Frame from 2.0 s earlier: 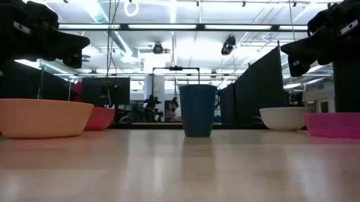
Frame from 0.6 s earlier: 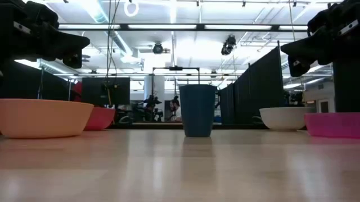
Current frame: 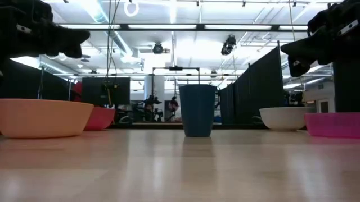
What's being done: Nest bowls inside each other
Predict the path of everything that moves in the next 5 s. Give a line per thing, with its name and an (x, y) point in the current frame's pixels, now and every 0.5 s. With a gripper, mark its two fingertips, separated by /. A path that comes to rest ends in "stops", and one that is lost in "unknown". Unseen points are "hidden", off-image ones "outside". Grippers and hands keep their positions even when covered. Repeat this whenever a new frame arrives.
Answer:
robot's left gripper: (88, 33)/(88, 33) (83, 6)/(83, 6) outside outside outside outside (93, 30)/(93, 30) (84, 57)/(87, 57) (80, 75)/(85, 82) (82, 90)/(84, 97) (88, 108)/(89, 113)
robot's right gripper: (282, 50)/(282, 50) (282, 50)/(282, 50) (282, 49)/(282, 49) (278, 34)/(278, 34) (280, 10)/(280, 10) outside outside stops

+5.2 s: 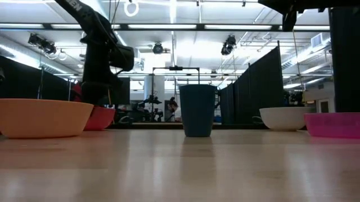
red bowl: (92, 119) (87, 118) (85, 100) (78, 64) (64, 50) (61, 59) (43, 85) (39, 102) (40, 105) (40, 114) (40, 114)
robot's left gripper: (88, 111)/(89, 117) (88, 116)/(89, 117) (89, 102)/(89, 102) (87, 56)/(87, 56) (54, 33)/(54, 33) (40, 51)/(40, 51) (25, 78)/(25, 78) (23, 93)/(23, 93) (22, 97)/(21, 97) (26, 98)/(16, 96) (45, 82)/(30, 78)

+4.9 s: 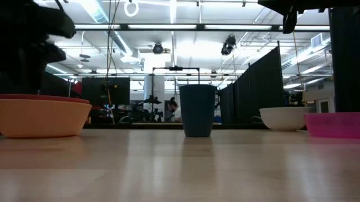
red bowl: (40, 114) (40, 114) (40, 114) (40, 114) (40, 114) (38, 114) (60, 103) (88, 97) (114, 105) (129, 109) (130, 112)
orange bowl: (40, 118) (40, 118) (40, 118) (40, 118) (40, 118) (40, 118) (62, 108) (88, 103) (115, 111) (130, 114) (130, 116)
robot's left gripper: (38, 88)/(23, 84) (78, 49)/(67, 42) (80, 37)/(69, 26) (50, 67)/(27, 57) (30, 99)/(2, 96) (23, 109)/(14, 108) (37, 95)/(37, 95) (74, 90)/(74, 90) (106, 100)/(106, 100) (122, 104)/(121, 104) (127, 106)/(123, 105)
robot's right gripper: (258, 2)/(258, 2) (259, 1)/(259, 1) outside outside outside outside (258, 12)/(258, 12) (242, 31)/(242, 31) (234, 46)/(234, 46) (226, 52)/(226, 53) (216, 62)/(217, 69)

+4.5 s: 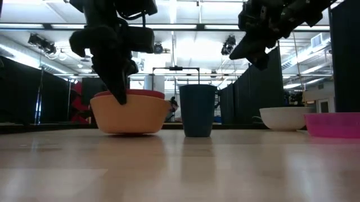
blue cup: (198, 110) (198, 110) (198, 110) (198, 110) (199, 106) (207, 96) (235, 85) (250, 103) (264, 89) (267, 102) (268, 107)
robot's left gripper: (122, 104)/(121, 104) (127, 106)/(123, 105) (127, 106)/(122, 105) (127, 106)/(122, 105) (127, 106)/(122, 105) (127, 106)/(122, 105) (128, 105)/(124, 104) (129, 105)/(126, 104) (135, 103)/(133, 101) (140, 101)/(139, 99) (140, 102)/(139, 99)
robot's right gripper: (226, 52)/(226, 53) (216, 62)/(217, 69) (209, 75)/(212, 85) (204, 84)/(208, 92) (203, 92)/(204, 96) (206, 99)/(206, 99) (234, 97)/(234, 97) (247, 96)/(247, 96) (259, 90)/(259, 90) (269, 99)/(269, 99) (265, 100)/(267, 101)

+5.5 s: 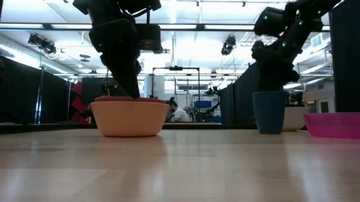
red bowl: (130, 115) (143, 108) (155, 102) (168, 95) (175, 105) (183, 115) stops
orange bowl: (130, 119) (143, 112) (156, 106) (169, 99) (176, 109) (183, 119) stops
robot's left gripper: (138, 102)/(137, 98) (135, 109)/(134, 109) (156, 91)/(156, 91) (173, 96)/(173, 96) (181, 119)/(181, 119) (203, 84)/(203, 83) (211, 47)/(214, 41) (200, 26)/(204, 15) (187, 12)/outside stops
robot's right gripper: (258, 92)/(264, 96) (249, 62)/(255, 67) (250, 47)/(255, 51) (250, 47)/(255, 52) (251, 47)/(255, 52) (252, 48)/(257, 54) (265, 56)/(271, 61) (289, 77)/(293, 79) (299, 96)/(300, 95) (298, 106)/(300, 104) (296, 106)/(297, 105)

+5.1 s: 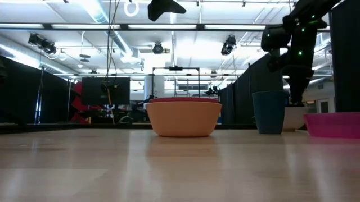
white bowl: (284, 119) (284, 119) (286, 119) (289, 117) (284, 95) (230, 43) (197, 46) (190, 65) (192, 66) (192, 79) (191, 91)
robot's left gripper: (185, 12)/outside (184, 13)/outside (184, 14)/outside (183, 14)/outside (183, 14)/outside (176, 2)/outside outside (138, 4)/outside (136, 6)/outside stops
robot's right gripper: (294, 103)/(295, 102) (291, 103)/(291, 101) (294, 113)/(292, 111) (297, 116)/(297, 115) (285, 94)/(285, 94) (235, 49)/(235, 49) (197, 29)/(197, 29) (193, 49)/(193, 49) (194, 55)/(194, 55) (198, 69)/(198, 69) (202, 90)/(202, 90)

